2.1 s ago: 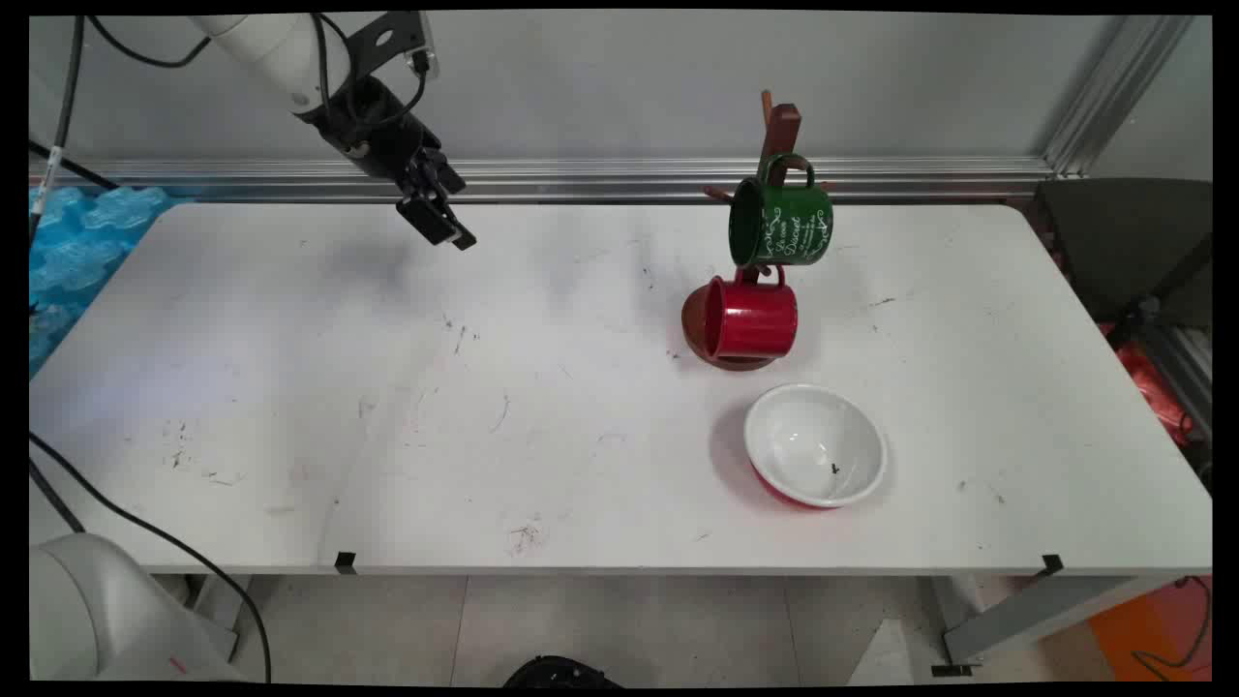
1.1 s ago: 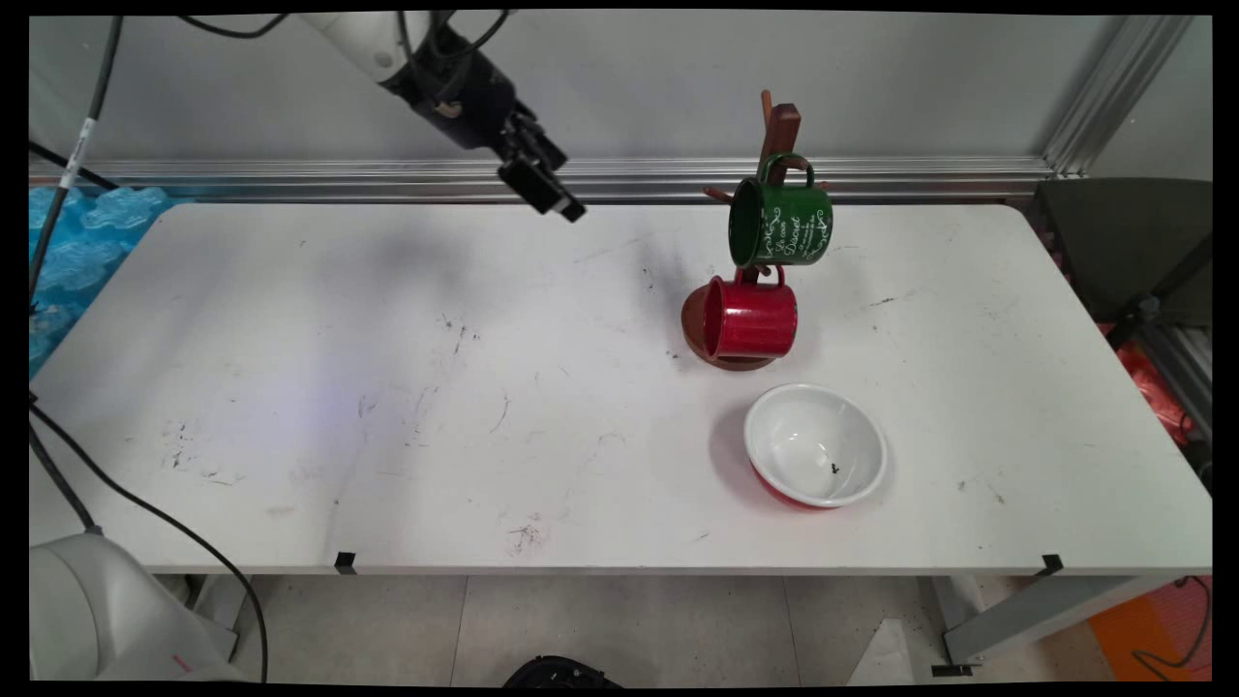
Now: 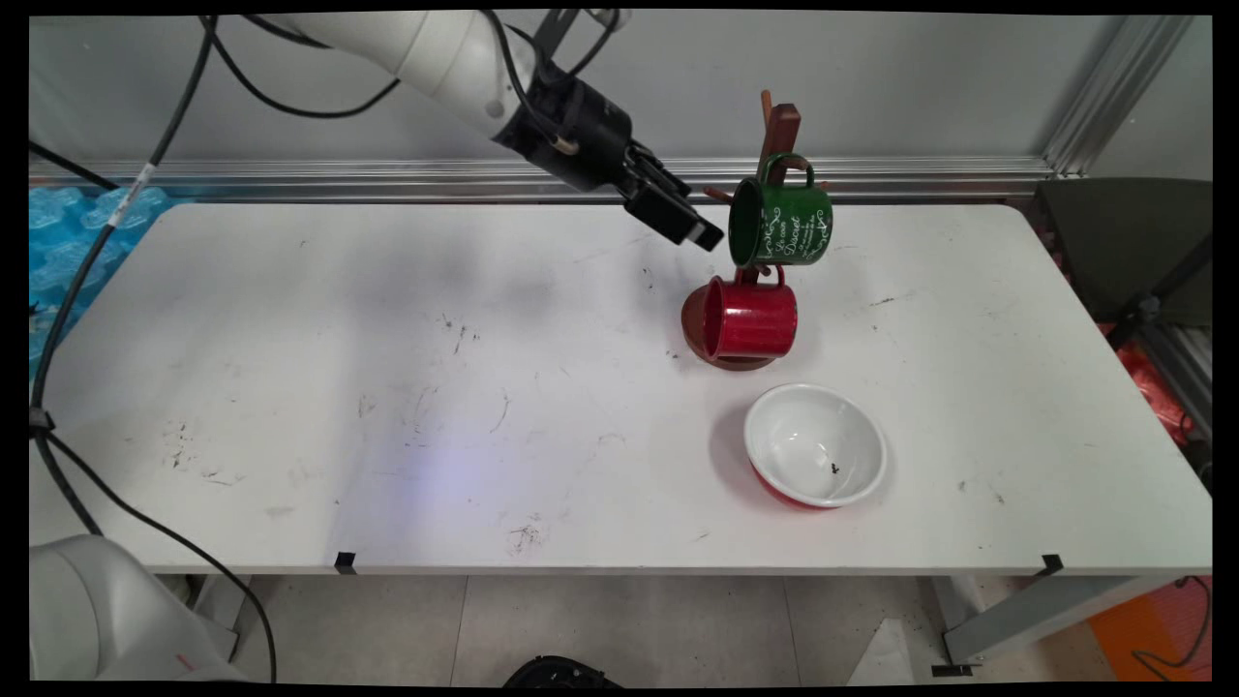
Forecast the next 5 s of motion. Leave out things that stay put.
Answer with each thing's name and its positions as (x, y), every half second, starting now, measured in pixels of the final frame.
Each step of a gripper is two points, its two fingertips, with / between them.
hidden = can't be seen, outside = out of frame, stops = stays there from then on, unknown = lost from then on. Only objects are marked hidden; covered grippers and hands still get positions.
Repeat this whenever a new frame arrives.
black robot gripper: (716, 242)/(687, 192) (745, 251)/(718, 201) (760, 254)/(734, 205) (773, 255)/(748, 209) (779, 253)/(758, 215) (785, 250)/(767, 221) (783, 250)/(771, 233) (783, 251)/(773, 236) (788, 254)/(778, 238) (792, 254)/(782, 239) (761, 265)/(753, 250)

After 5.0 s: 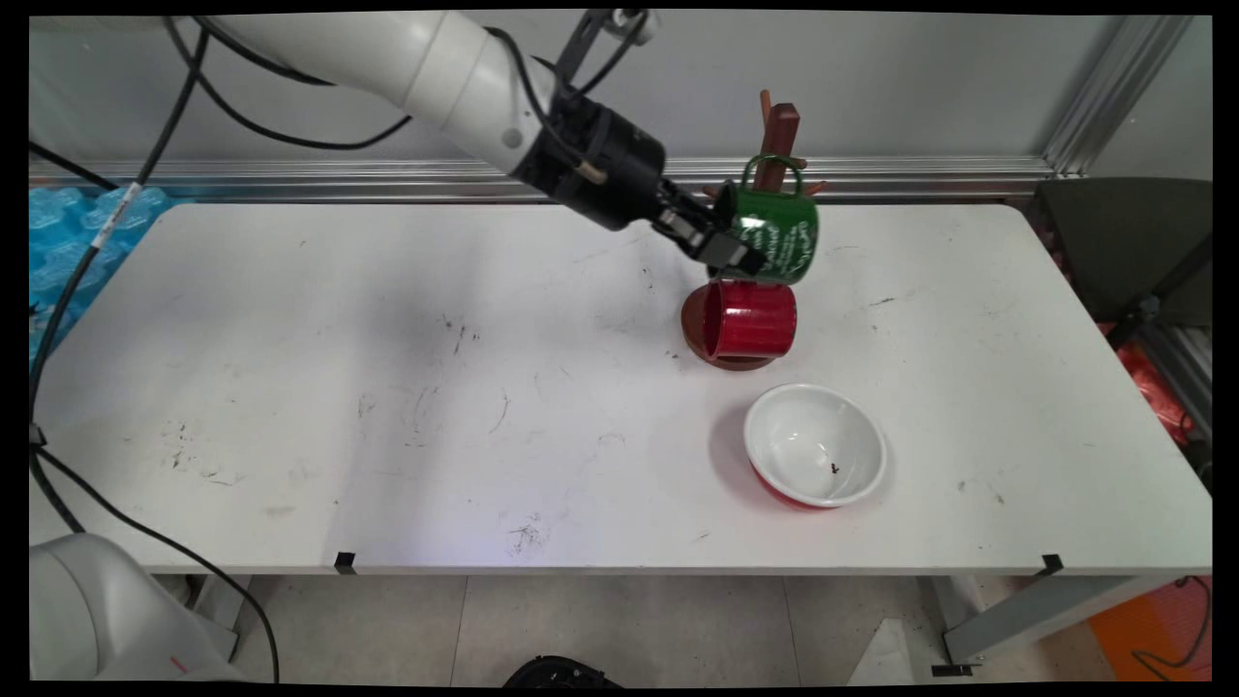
green mug with white lettering: (767, 228) (697, 236) (614, 246) (548, 248) (503, 249) (489, 248) (501, 265) (511, 278) (516, 283) stops
black robot gripper: (761, 265)/(753, 250) (684, 271)/(681, 256) (591, 277)/(592, 261) (520, 273)/(525, 260) (478, 271)/(485, 259) (463, 269)/(471, 258) (476, 286)/(484, 274) (486, 299)/(494, 288) (490, 305)/(498, 293) stops

